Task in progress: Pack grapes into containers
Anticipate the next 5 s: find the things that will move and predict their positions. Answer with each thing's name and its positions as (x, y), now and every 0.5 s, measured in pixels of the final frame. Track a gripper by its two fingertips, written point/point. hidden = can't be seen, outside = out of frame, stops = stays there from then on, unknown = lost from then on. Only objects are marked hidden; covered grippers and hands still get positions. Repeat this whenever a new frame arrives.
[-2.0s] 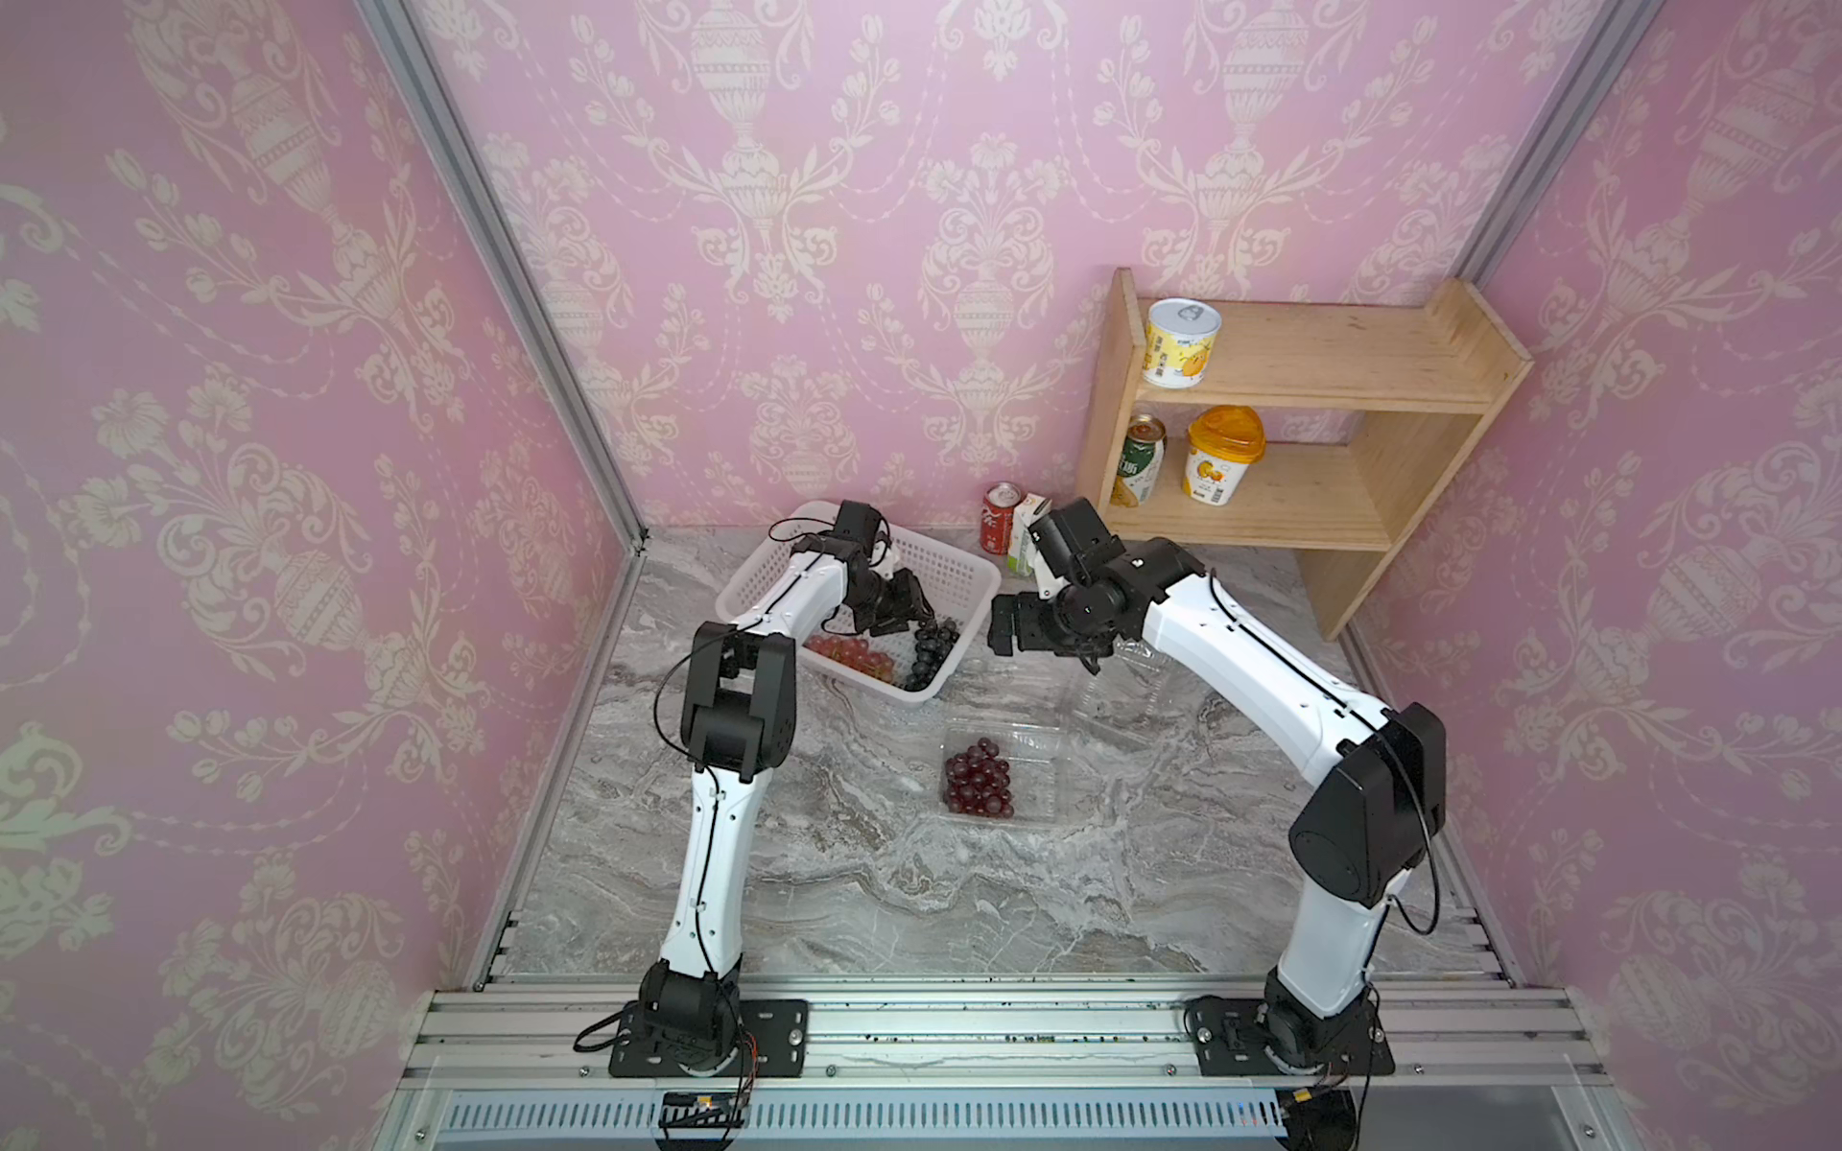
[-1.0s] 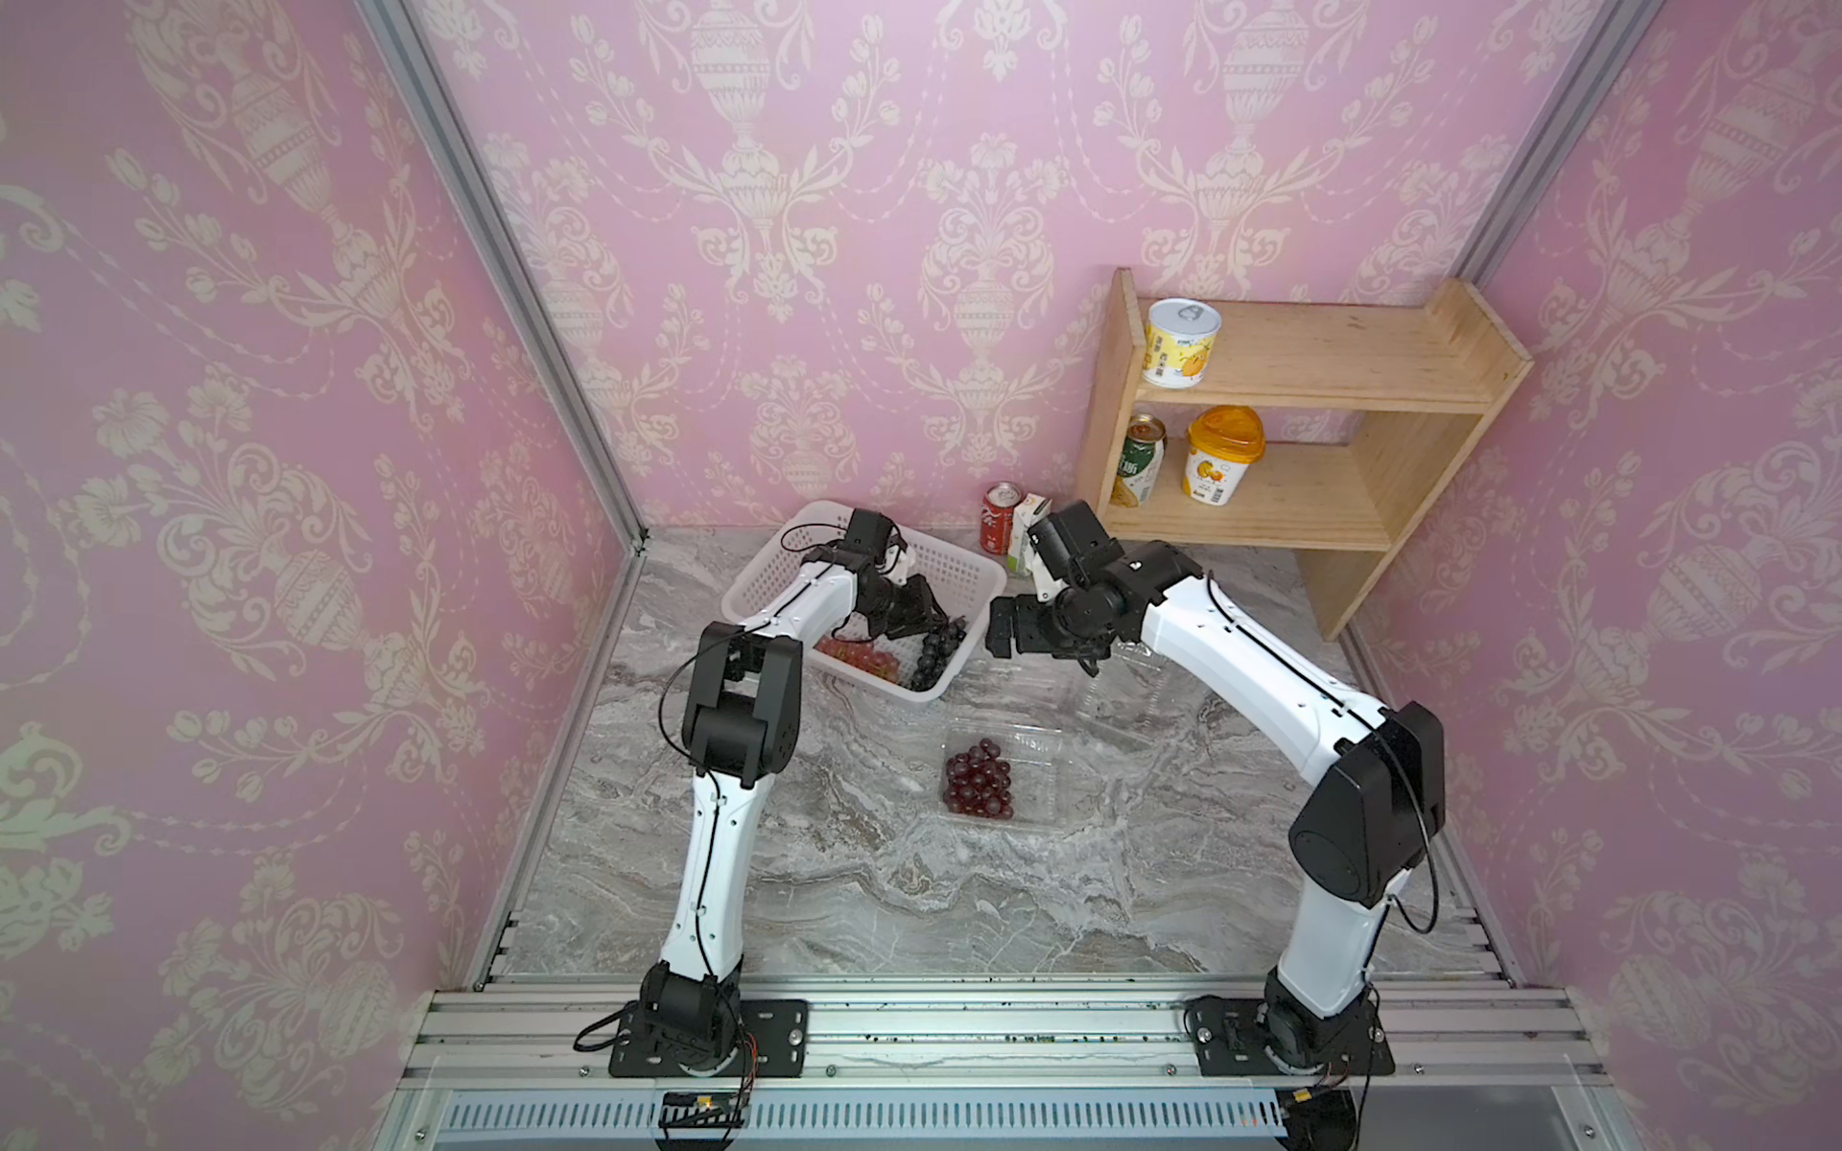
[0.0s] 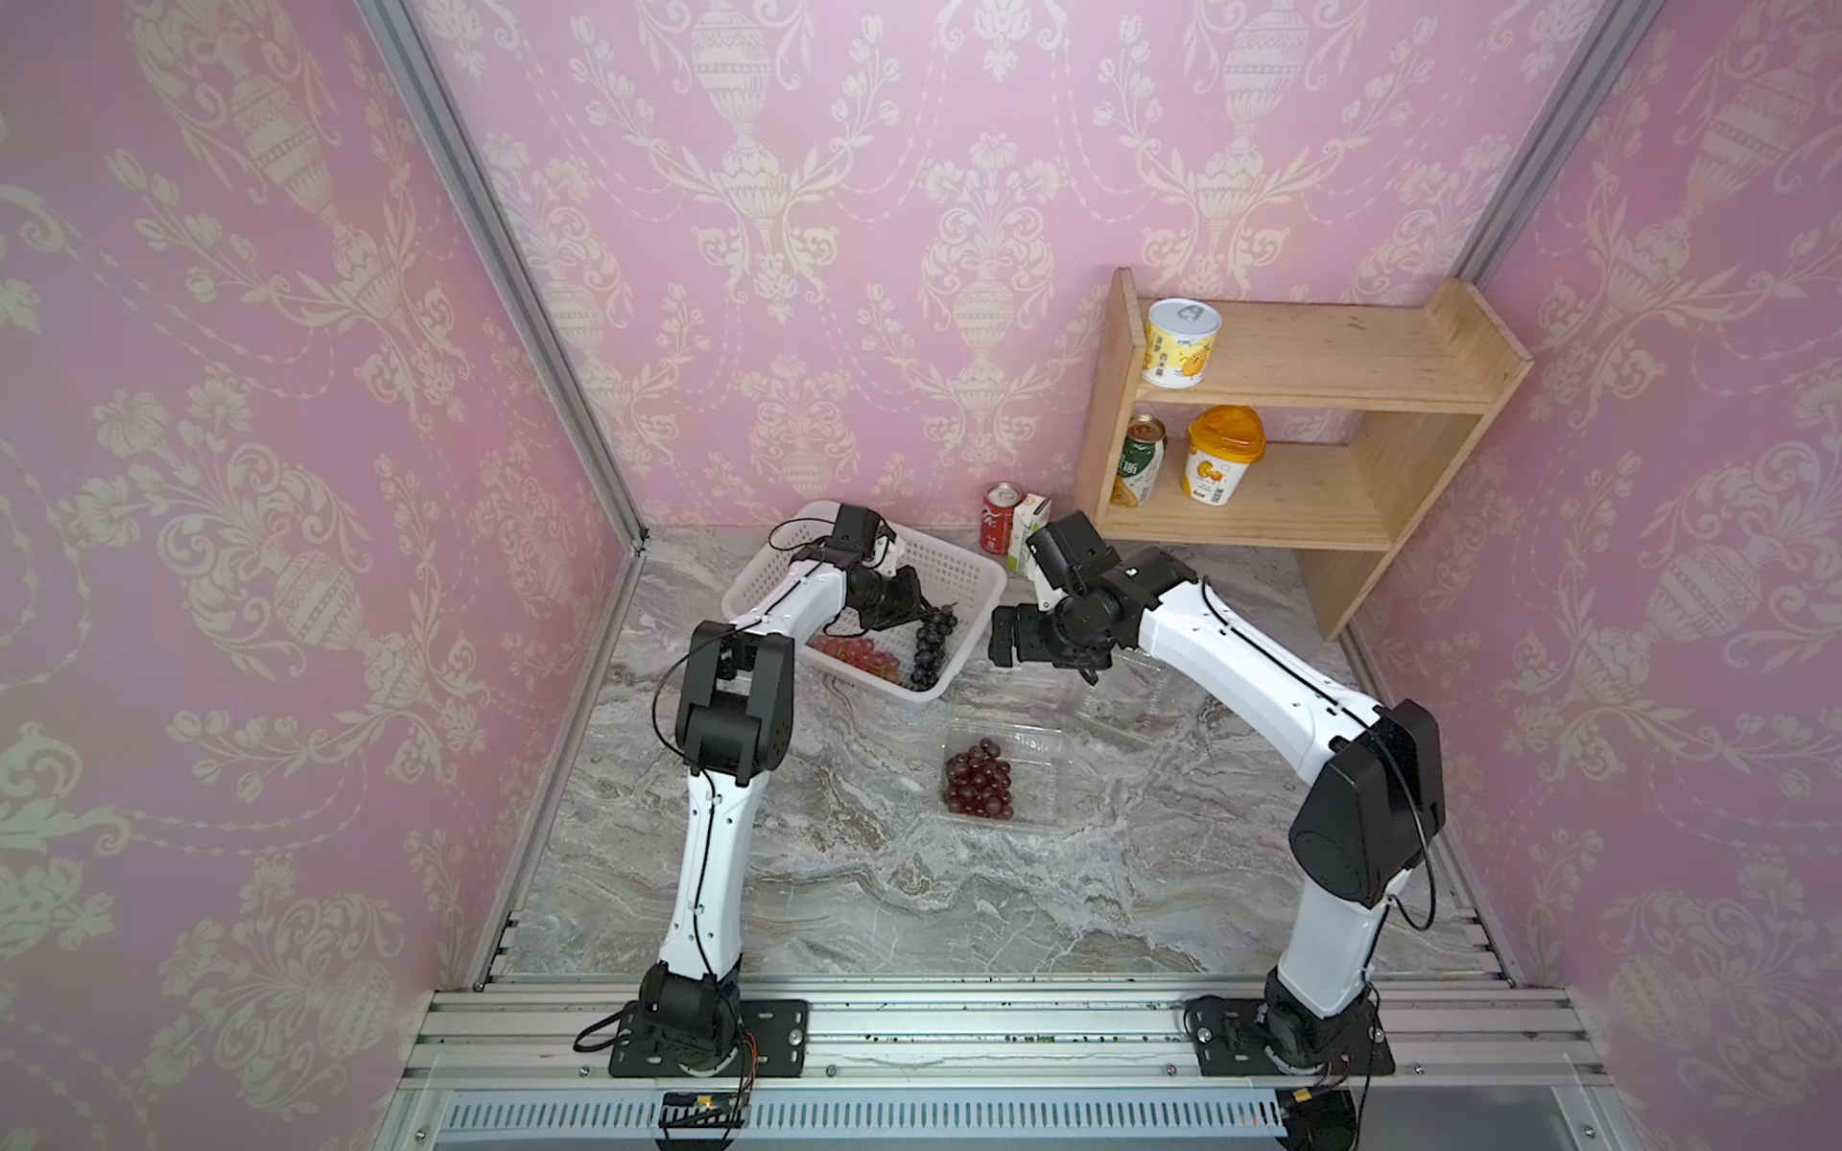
black grape bunch: (930, 645) (909, 629) (904, 619) (896, 593) (905, 587) (910, 597) (910, 610) (910, 619) stops
robot's left gripper: (922, 612)/(929, 610) (886, 596)/(893, 592) (883, 580)/(892, 576) (880, 563)/(890, 558) (893, 550)/(903, 546) (895, 557)/(905, 553) (900, 566)/(910, 562) (862, 569)/(886, 556) (870, 596)/(893, 581) (868, 594)/(893, 578) (894, 608)/(922, 595)
robot's right gripper: (992, 652)/(1060, 654) (981, 638)/(1049, 641) (935, 598)/(998, 602) (936, 608)/(997, 612) (943, 548)/(989, 559) (920, 551)/(952, 564) (918, 531)/(944, 545) (923, 562)/(952, 573) (928, 605)/(961, 612) (897, 660)/(933, 662) (964, 577)/(1022, 589)

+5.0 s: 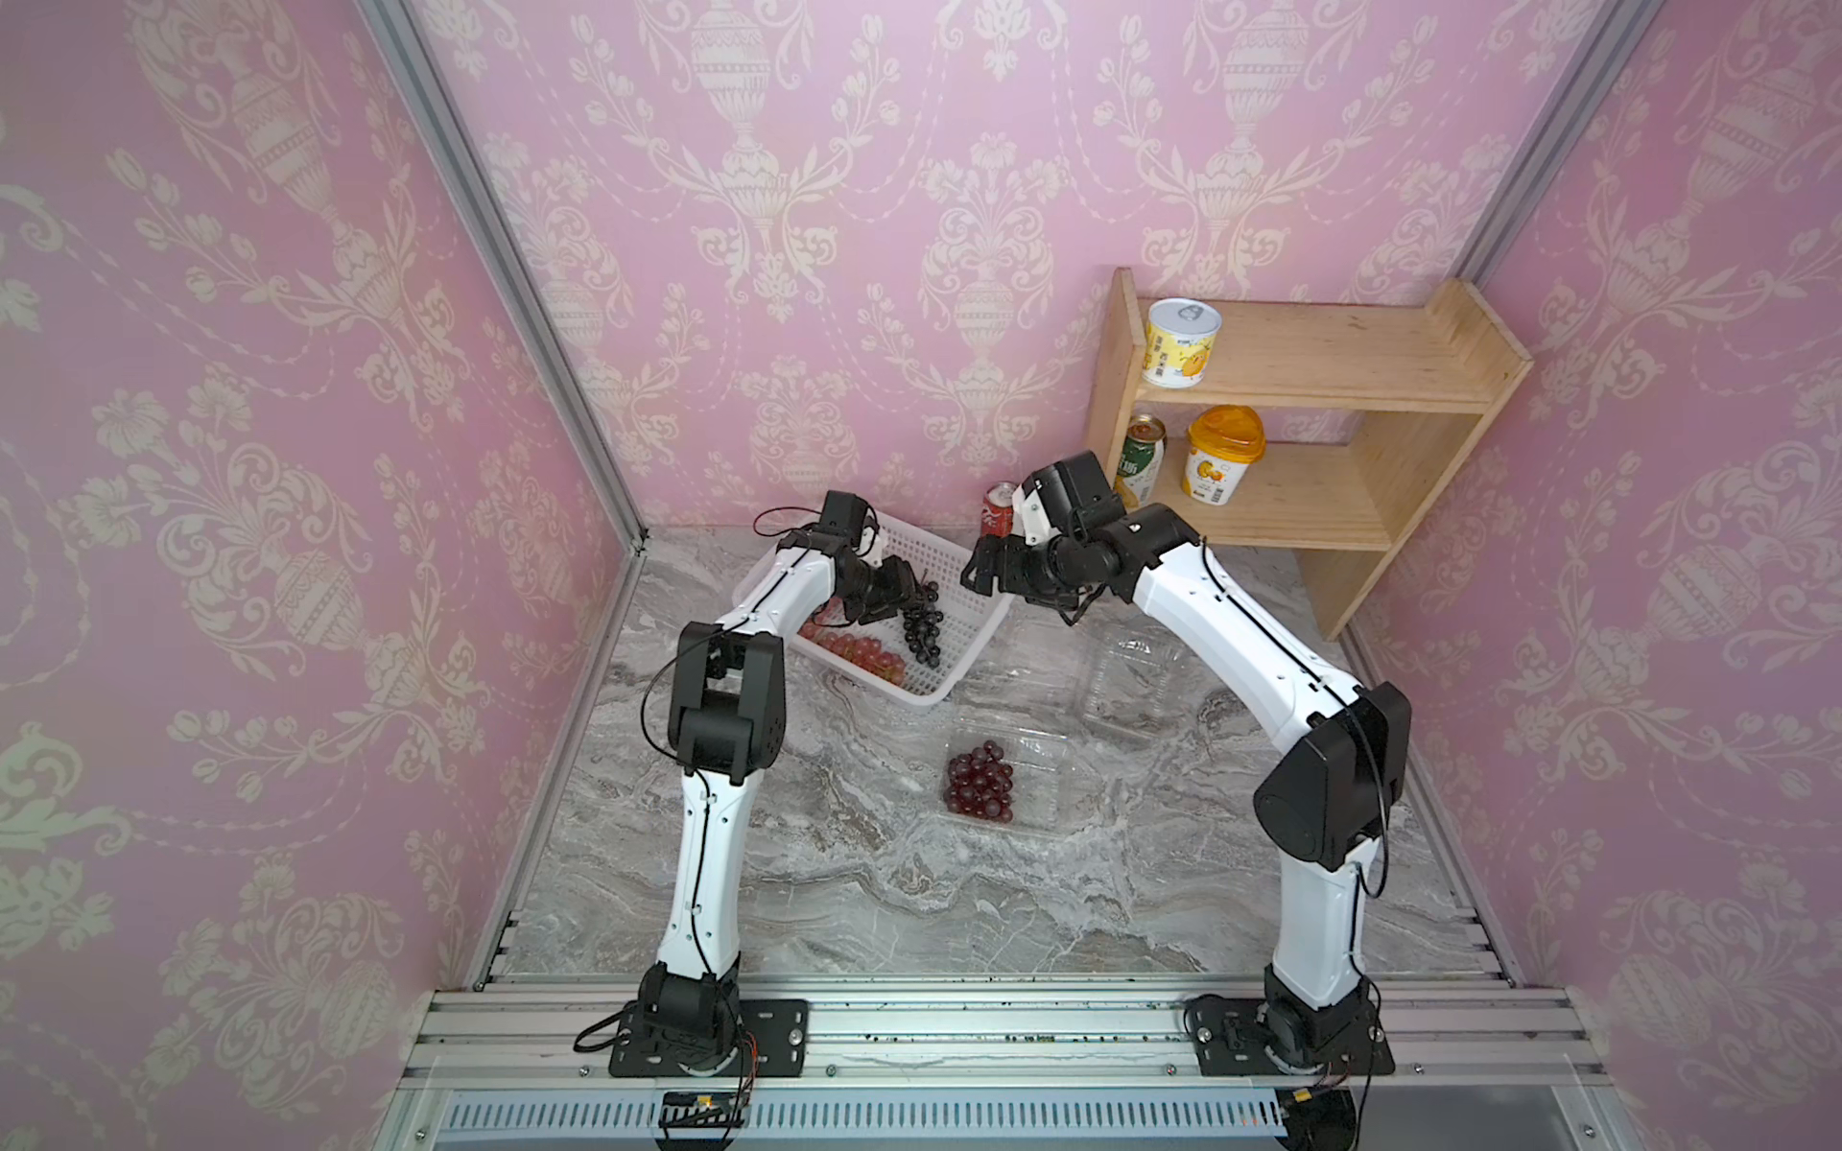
robot's right gripper: (964, 579)/(1022, 591) (967, 604)/(1025, 615) (967, 608)/(1024, 620) (975, 608)/(1031, 620) (978, 611)/(1032, 623) (965, 561)/(1015, 577) (928, 551)/(962, 570) (926, 554)/(949, 573) (927, 559)/(940, 570) stops

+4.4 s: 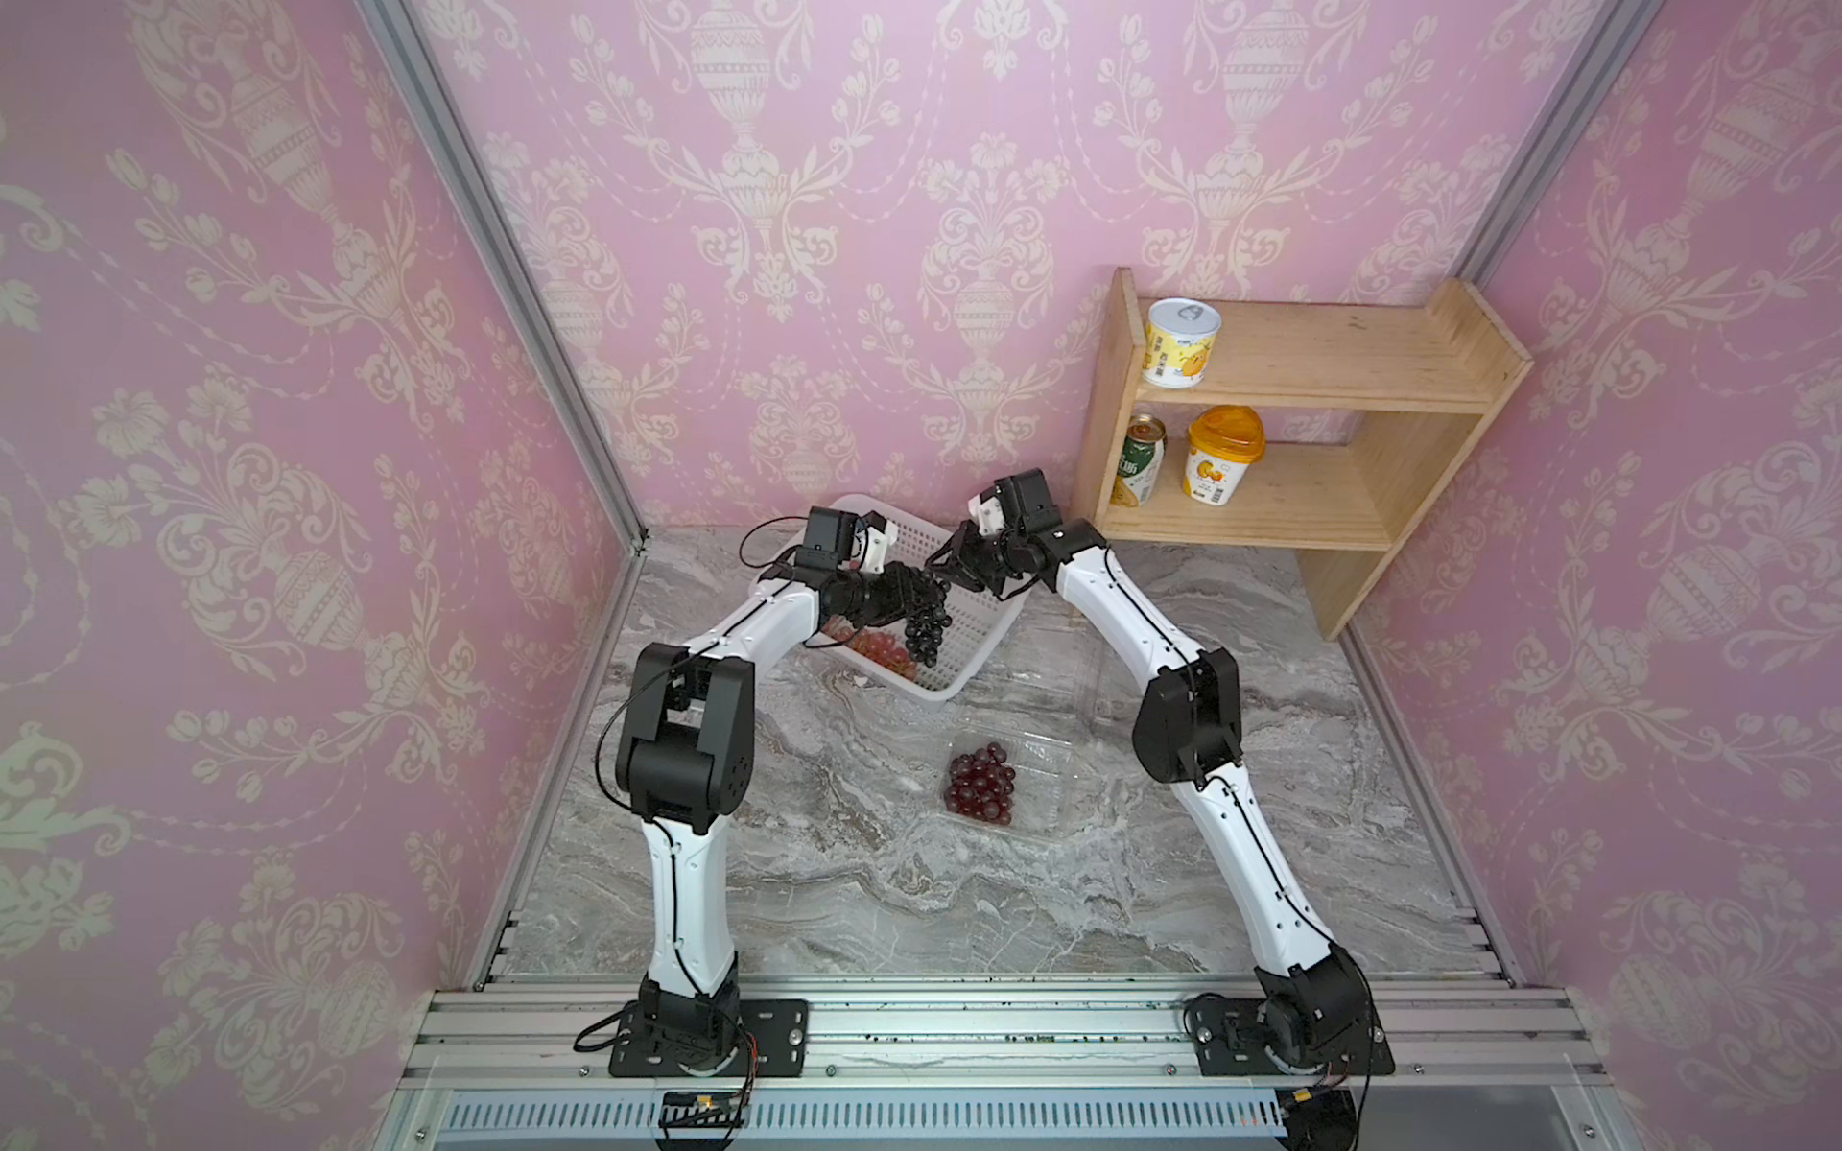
black grape bunch: (927, 619) (929, 616) (931, 614) (934, 608) (942, 593) (965, 570) (992, 584) (1011, 661) (1030, 739) (1041, 787) (1038, 782)
robot's left gripper: (921, 603)/(936, 597) (921, 603)/(936, 597) (921, 603)/(936, 597) (918, 604)/(939, 596) (904, 604)/(950, 588) (877, 583)/(926, 569) (862, 562)/(912, 549) (863, 570)/(912, 555) stops
robot's right gripper: (927, 562)/(937, 570) (927, 559)/(932, 564) (927, 561)/(928, 562) (930, 558)/(931, 558) (942, 545)/(943, 546) (955, 506)/(956, 507) (1008, 516)/(1010, 517) (1046, 681)/(1048, 681) (1040, 714)/(1041, 715) (1036, 742)/(1037, 742) (1024, 735)/(1025, 735)

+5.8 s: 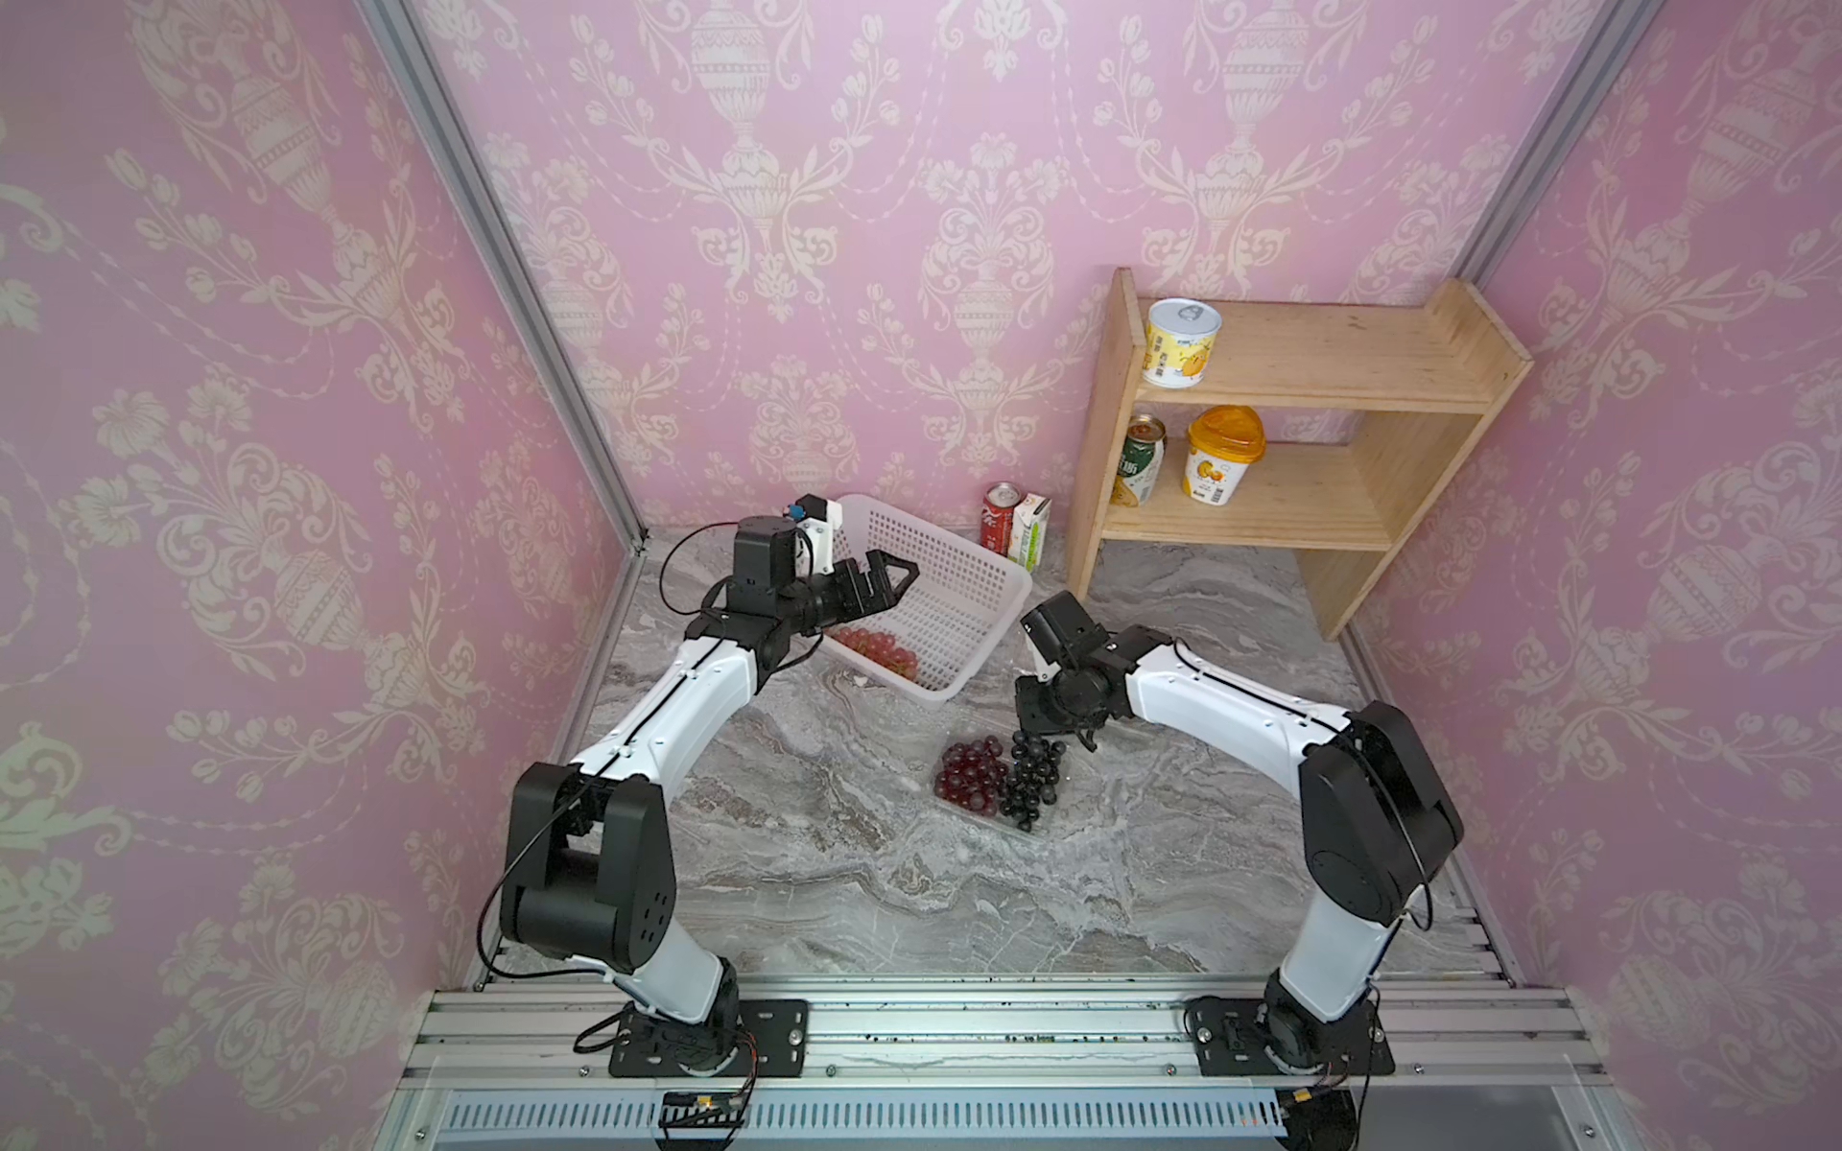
white plastic basket: (898, 596) (898, 596) (898, 596) (892, 596) (892, 596) (891, 596) (877, 593) (847, 583) stops
light red grape bunch: (878, 653) (878, 653) (878, 653) (878, 653) (878, 653) (878, 653) (869, 650) (837, 637) stops
light red grape bunch: hidden hidden (832, 593) (832, 593) (832, 593) (831, 593) (821, 591) (794, 583) stops
robot's left gripper: (869, 587)/(916, 570) (867, 594)/(914, 575) (854, 646)/(897, 618) (852, 675)/(892, 644) (852, 675)/(892, 644) (855, 689)/(892, 655) (833, 669)/(869, 634) (818, 697)/(853, 658) (847, 721)/(885, 684) (864, 728)/(904, 692) (880, 735)/(922, 703)
robot's right gripper: (1026, 720)/(1035, 720) (1009, 707)/(1065, 706) (990, 724)/(1055, 732) (967, 743)/(1029, 750) (973, 748)/(1035, 753) (978, 698)/(1044, 705) (927, 635)/(986, 652) (881, 638)/(939, 651) (996, 662)/(1058, 679) (1085, 686)/(1146, 712) (1134, 710)/(1194, 745)

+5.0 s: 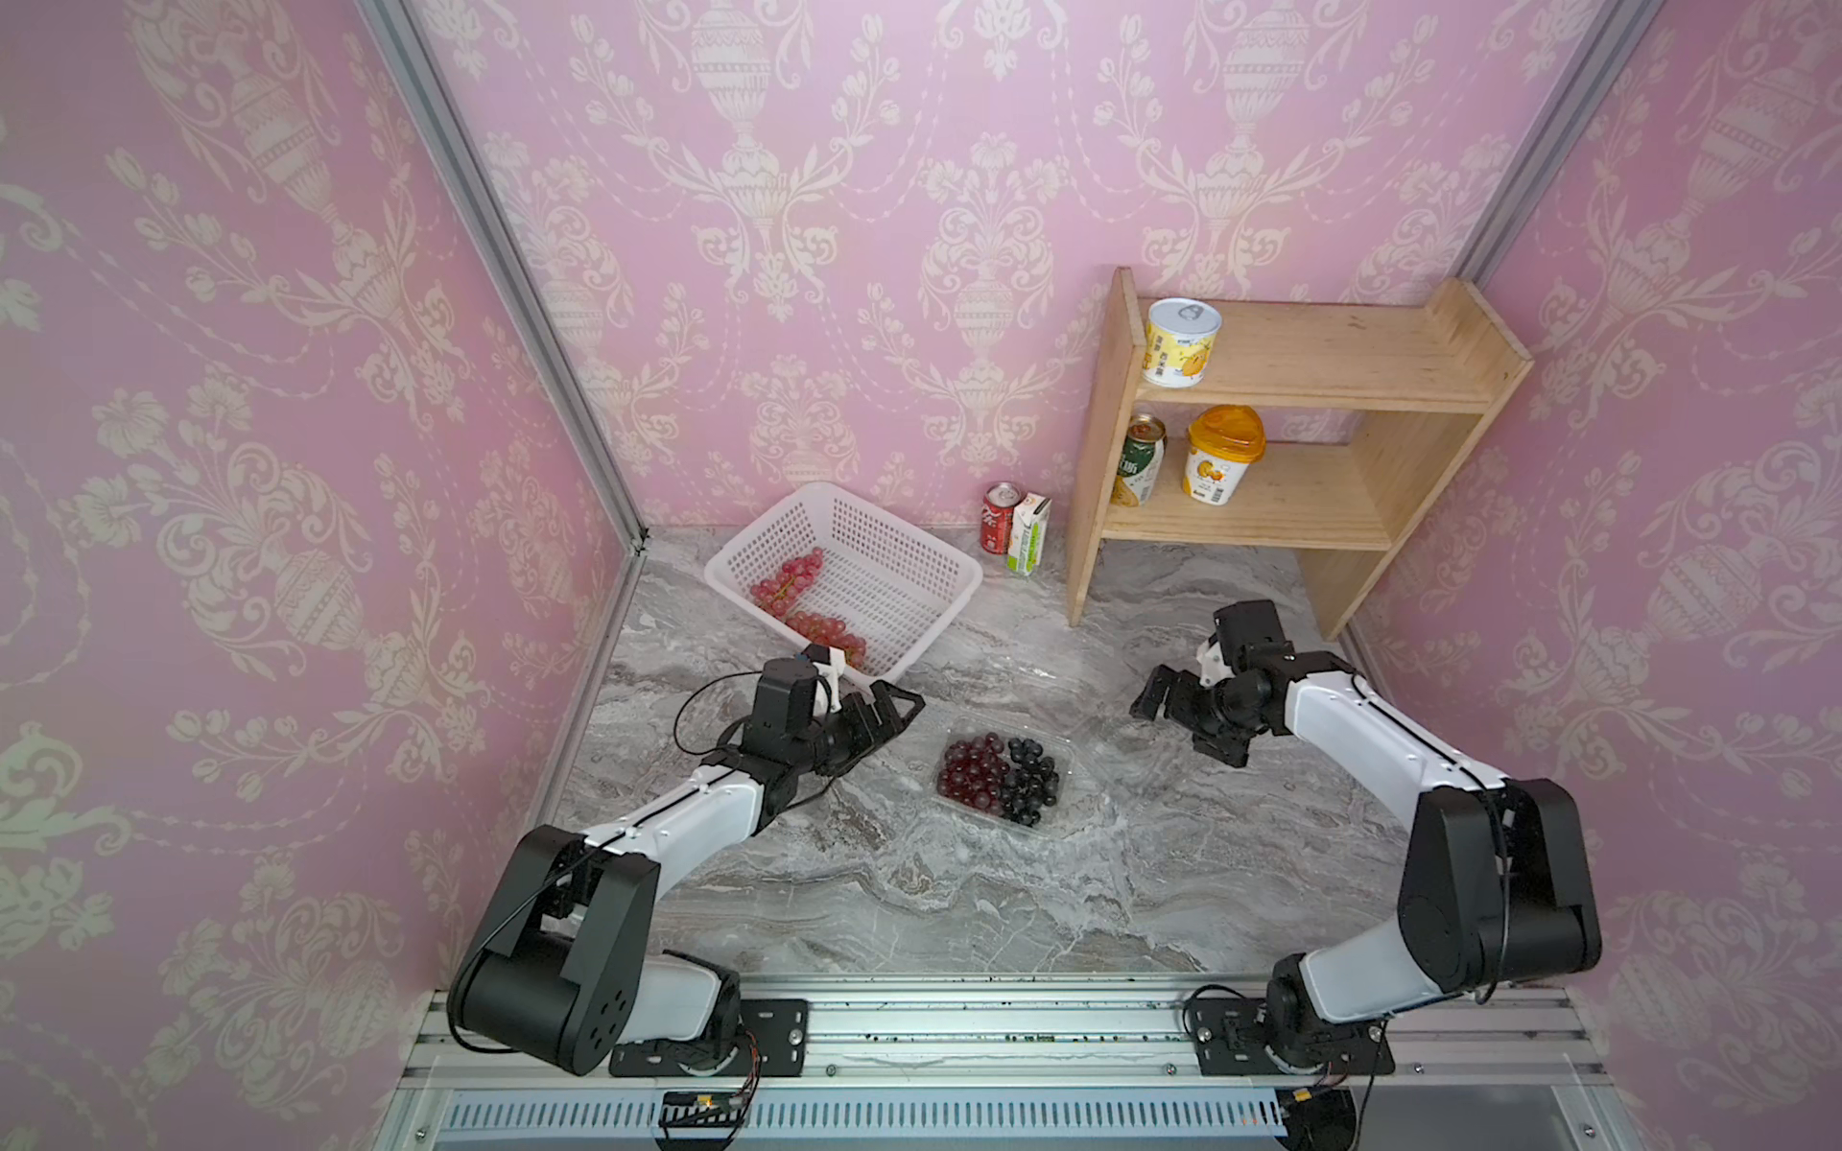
robot's left gripper: (880, 735)/(922, 703) (892, 748)/(933, 719) (893, 748)/(935, 719) (906, 754)/(948, 727) (911, 758)/(954, 731) (906, 721)/(952, 700) (920, 747)/(966, 724) (933, 760)/(979, 735) stops
robot's right gripper: (1134, 710)/(1194, 745) (1190, 708)/(1251, 749) (1132, 691)/(1193, 724) (1144, 700)/(1204, 736) (1180, 680)/(1244, 716) (1061, 714)/(1117, 743) (1029, 713)/(1084, 741) (1020, 691)/(1065, 718) (1031, 696)/(1058, 712) (1039, 696)/(1055, 704) (1052, 681)/(1062, 684)

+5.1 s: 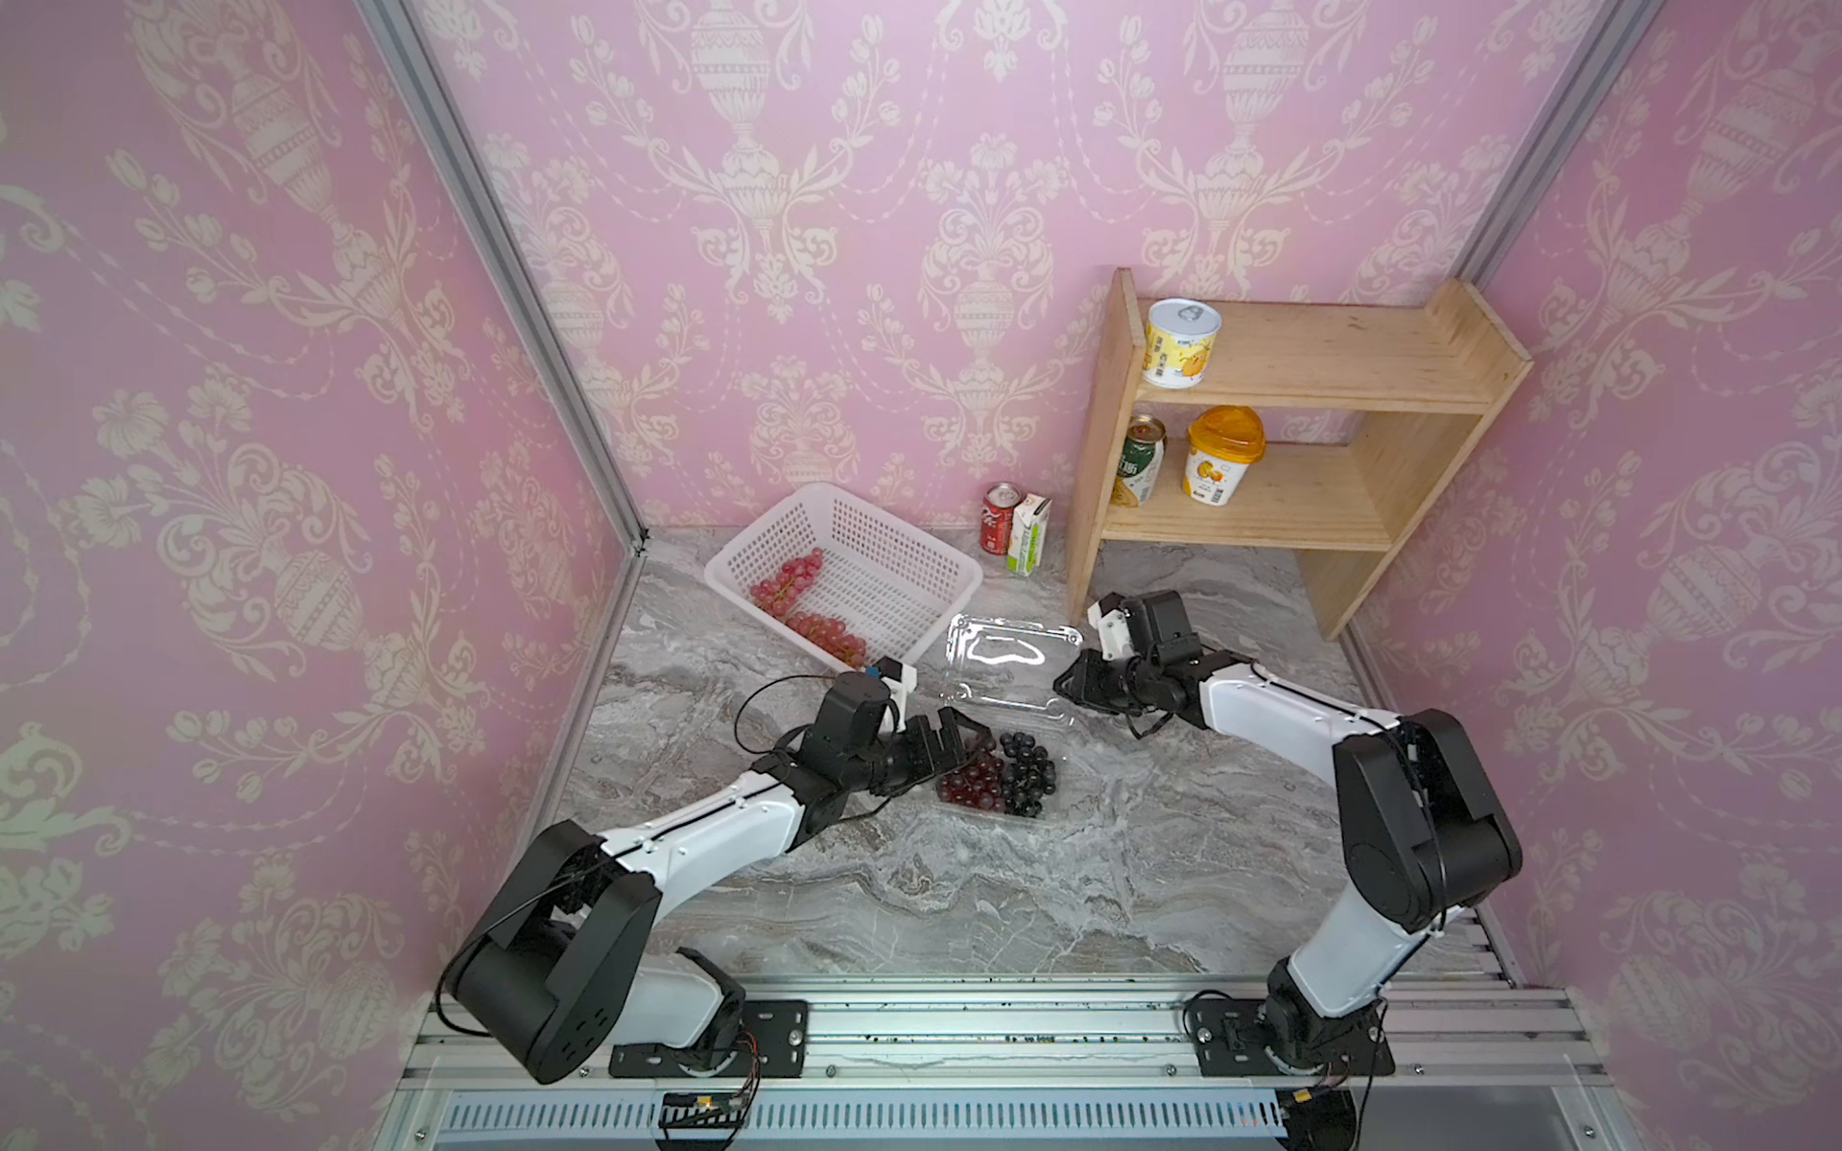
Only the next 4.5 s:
black grape bunch: (1025, 774) (1025, 774) (1010, 788) (992, 798) (985, 804) (978, 806) (978, 797) (964, 793) (950, 789) (938, 786)
clear clamshell container: (1004, 719) (1001, 728) (990, 745) (973, 760) (960, 776) (950, 794) (947, 797) (934, 794) (920, 791) (910, 788)
dark red grape bunch: (970, 774) (967, 771) (953, 780) (934, 791) (925, 796) (921, 800) (921, 791) (907, 788) (892, 785) (881, 783)
robot's left gripper: (941, 759)/(989, 736) (896, 678)/(947, 654) (922, 584)/(973, 560) (963, 611)/(1008, 584) (947, 664)/(993, 636) (928, 714)/(975, 687) (919, 766)/(967, 739) stops
robot's right gripper: (1054, 684)/(1064, 687) (1058, 691)/(1069, 691) (1048, 707)/(1059, 705) (1030, 730)/(1041, 725) (1026, 746)/(1036, 740) (1024, 785)/(1046, 771) (1037, 814)/(1090, 801) (1000, 829)/(1043, 837) (966, 812)/(1004, 821) (935, 765)/(969, 773)

